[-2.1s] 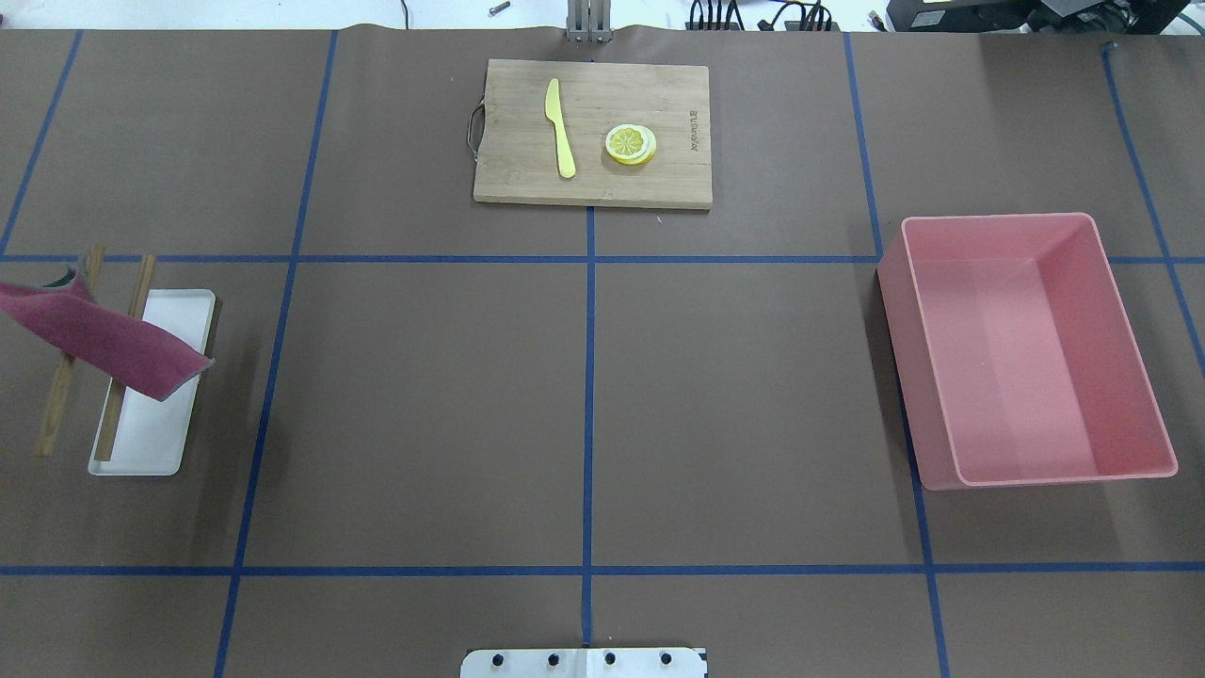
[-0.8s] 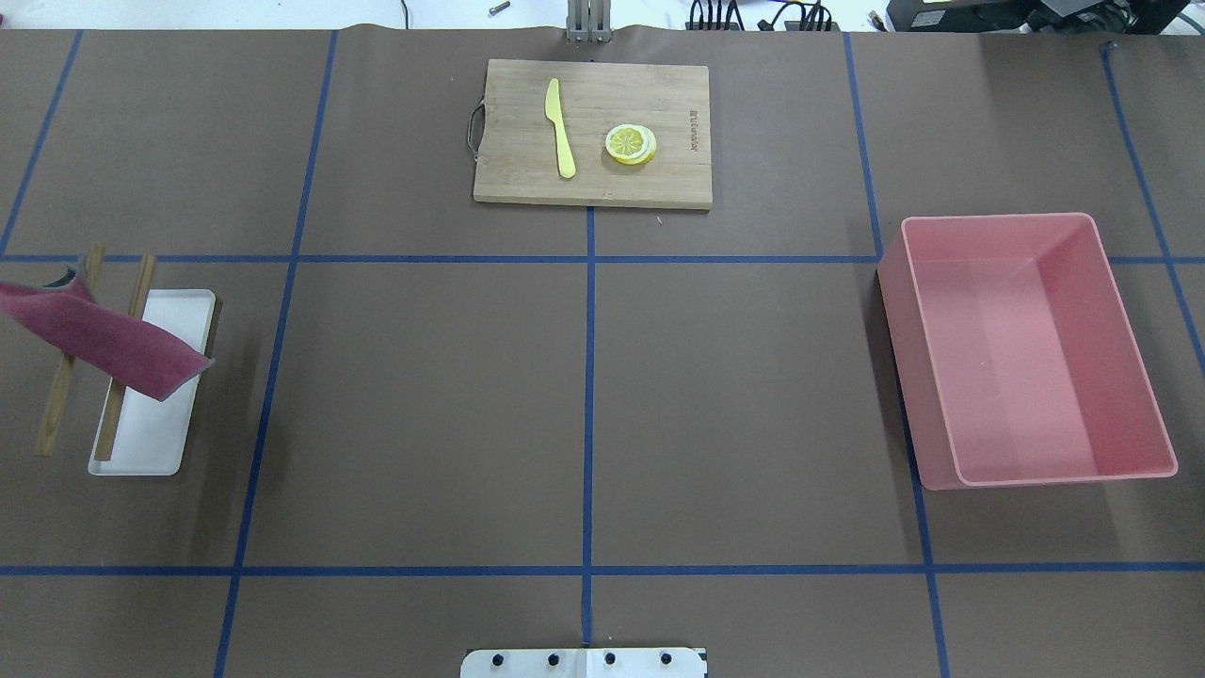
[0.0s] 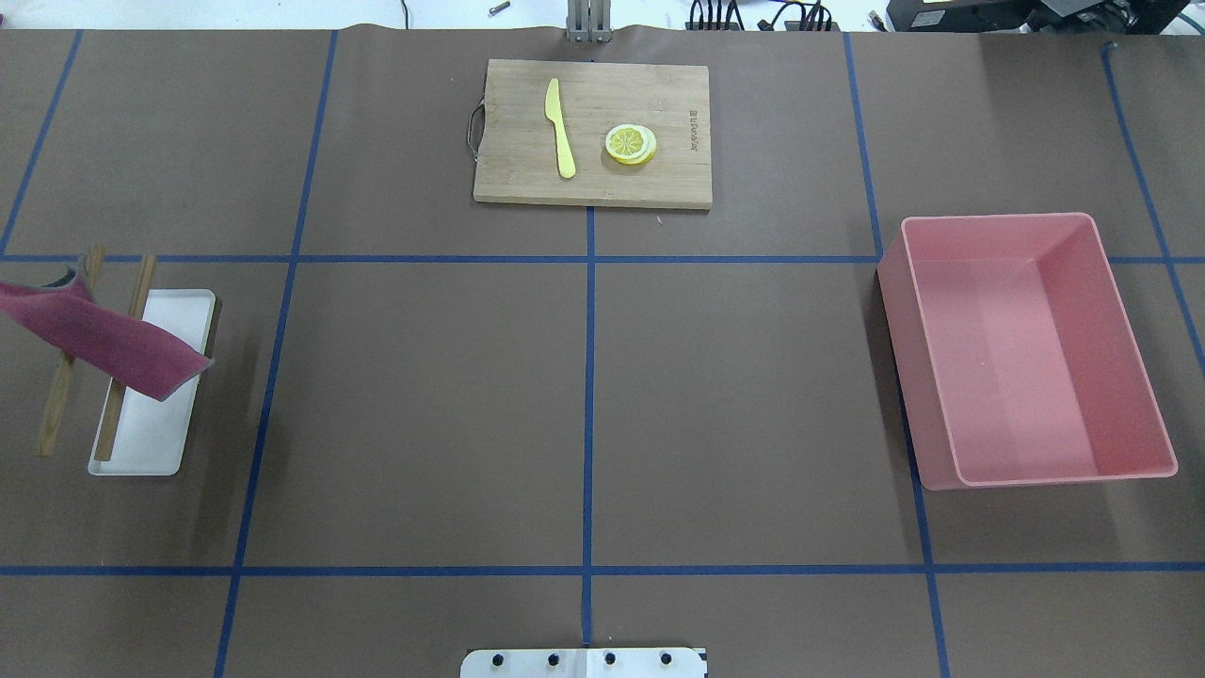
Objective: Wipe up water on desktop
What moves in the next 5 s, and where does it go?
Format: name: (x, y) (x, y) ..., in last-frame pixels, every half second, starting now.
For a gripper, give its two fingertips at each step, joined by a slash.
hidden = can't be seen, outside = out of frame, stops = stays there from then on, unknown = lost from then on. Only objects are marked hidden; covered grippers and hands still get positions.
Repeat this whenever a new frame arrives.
robot's left gripper: outside outside outside outside outside outside outside outside outside/(26, 251) outside/(27, 266) outside/(37, 269)

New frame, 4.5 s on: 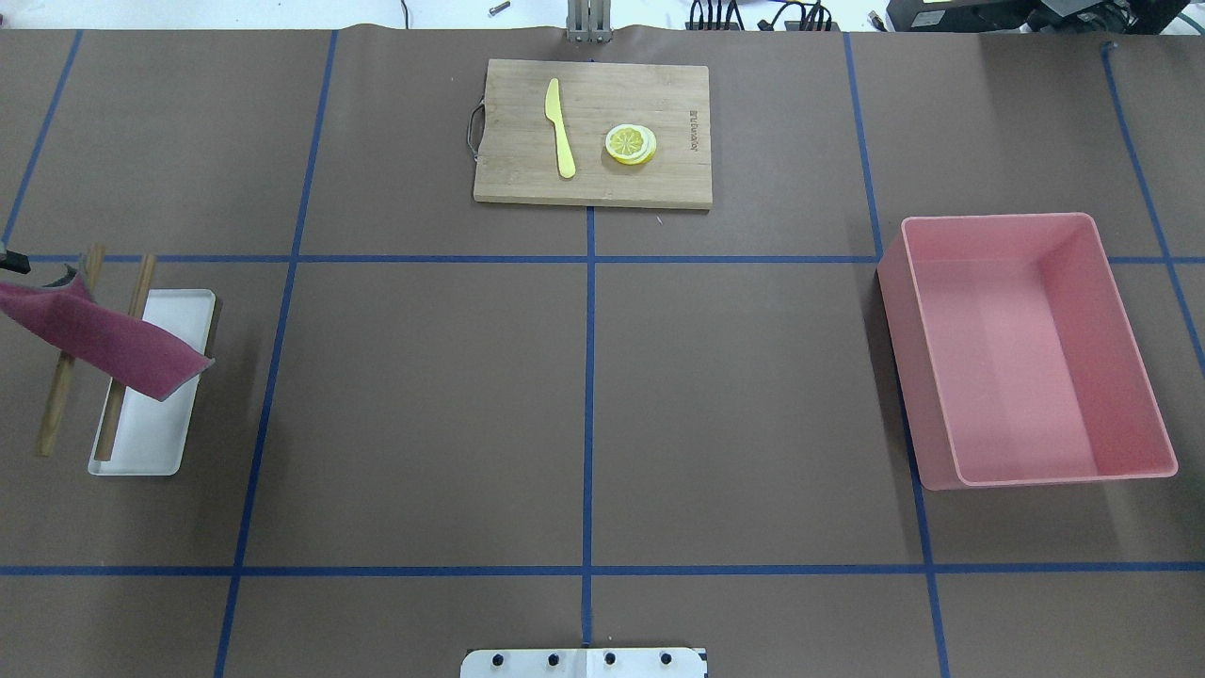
pink cloth: (109, 337) (109, 337) (110, 337) (106, 335) (90, 275) (75, 191) (149, 124) (273, 108) (377, 113) (469, 119) (570, 127)
robot's left gripper: outside/(28, 266) outside/(38, 270) (12, 309)/(46, 284) (25, 299)/(26, 298) outside outside (62, 19)/(63, 17) (216, 19)/(216, 18) (332, 30)/(333, 28) (445, 39)/(446, 37) (544, 49)/(545, 47)
robot's right gripper: outside outside outside outside outside outside (1176, 142)/outside (1027, 111)/(1098, 103) (845, 174)/(912, 145) (713, 255)/(778, 206) (664, 295)/(729, 243)

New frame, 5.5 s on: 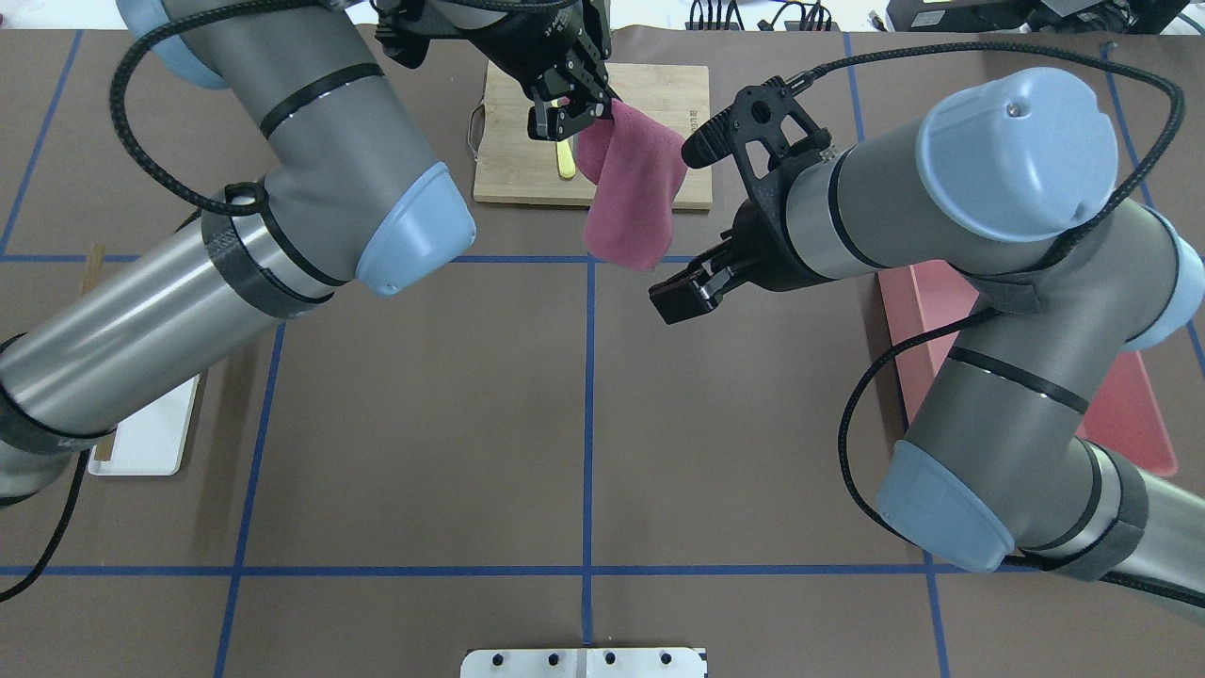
pink cloth: (631, 183) (656, 215) (666, 259) (666, 275) (670, 270) (670, 272) (700, 271) (739, 268) (778, 266) (790, 287) (788, 316)
robot's left gripper: (609, 110)/(610, 108) (636, 148)/(636, 146) (656, 210)/(656, 208) (664, 233)/(664, 232) (641, 222)/(642, 220) (619, 214)/(619, 212) (587, 237)/(604, 187) (472, 217)/(520, 134) (343, 178)/(420, 133) (220, 144)/(303, 115) (94, 117)/(183, 110)
robot's right gripper: (658, 298)/(723, 246) (657, 291)/(720, 242) (656, 287)/(716, 241) (661, 281)/(706, 249) (680, 269)/(685, 266) (681, 270)/(685, 268) (681, 270)/(685, 268) (715, 269)/(718, 267) (784, 260)/(787, 257) (806, 267)/(809, 264) (792, 306)/(794, 302)

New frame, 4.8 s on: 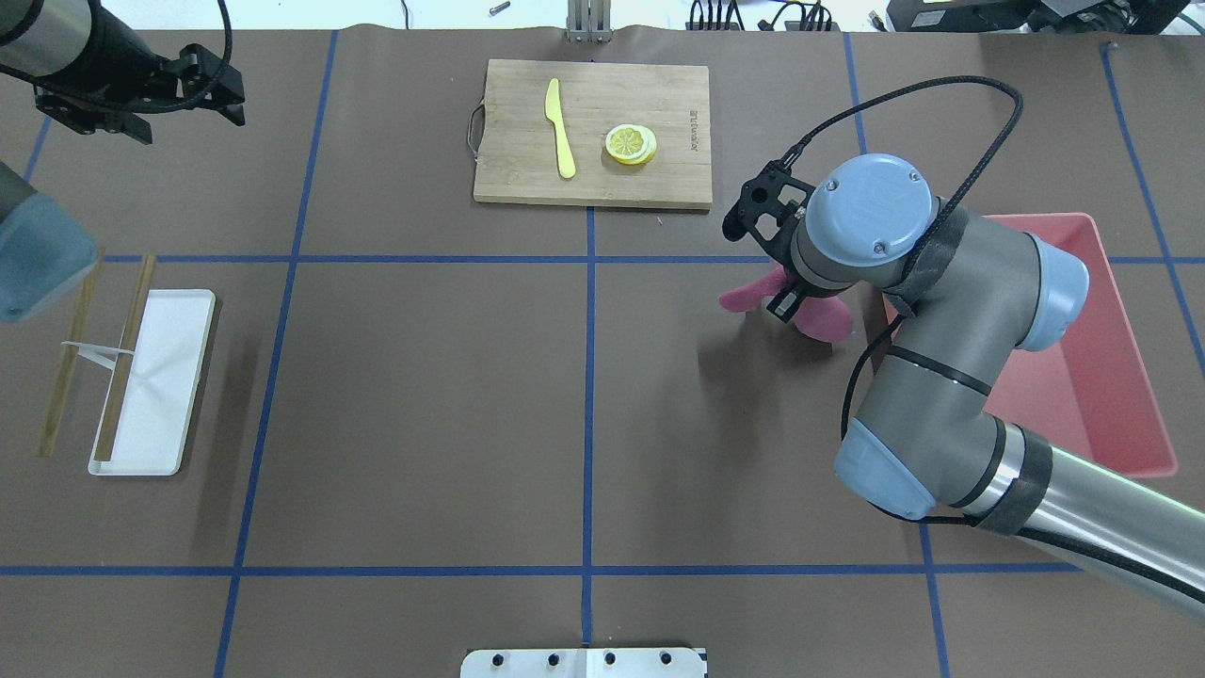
pink cloth: (798, 301) (770, 341) (740, 383) (683, 446) (662, 518) (647, 497) (661, 450) (701, 395) (736, 344) (812, 278) (908, 206)
robot's left gripper: (150, 131)/(236, 115) (22, 105)/(115, 108) outside/(85, 105) outside/(65, 99) outside/(61, 99) outside/(62, 98) outside/(65, 98) outside/(66, 101) outside/(66, 103) outside/(65, 106) outside/(37, 113)
robot's right gripper: (800, 287)/(802, 284) (778, 346)/(779, 343) (750, 401)/(752, 398) (698, 464)/(700, 462) (656, 525)/(658, 523) (635, 508)/(638, 506) (683, 429)/(686, 427) (725, 382)/(728, 380) (762, 330)/(765, 328) (753, 264)/(756, 262) (815, 160)/(818, 159)

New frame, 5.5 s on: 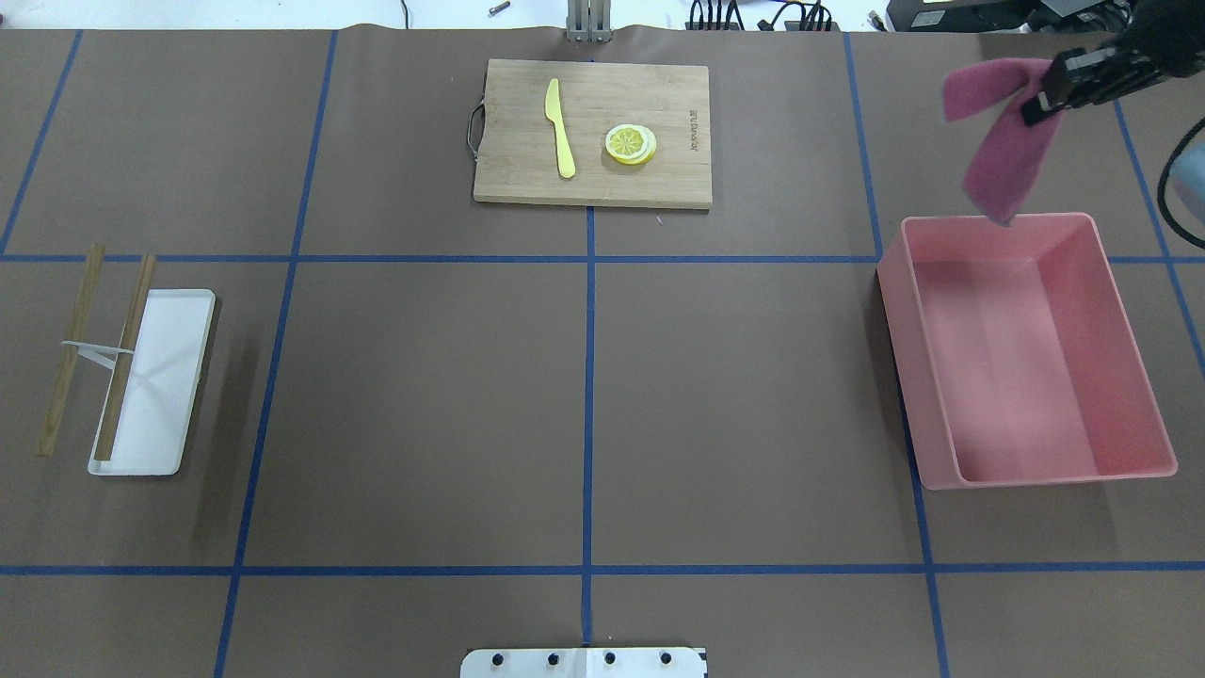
pink cloth: (1005, 132) (1033, 218) (1012, 297) (971, 338) stops
robot's right gripper: (1027, 124)/(1030, 124) (1075, 220)/(1078, 219) (1049, 265)/(1064, 263) (1069, 251)/(1134, 239) (1190, 256)/outside outside outside outside stops

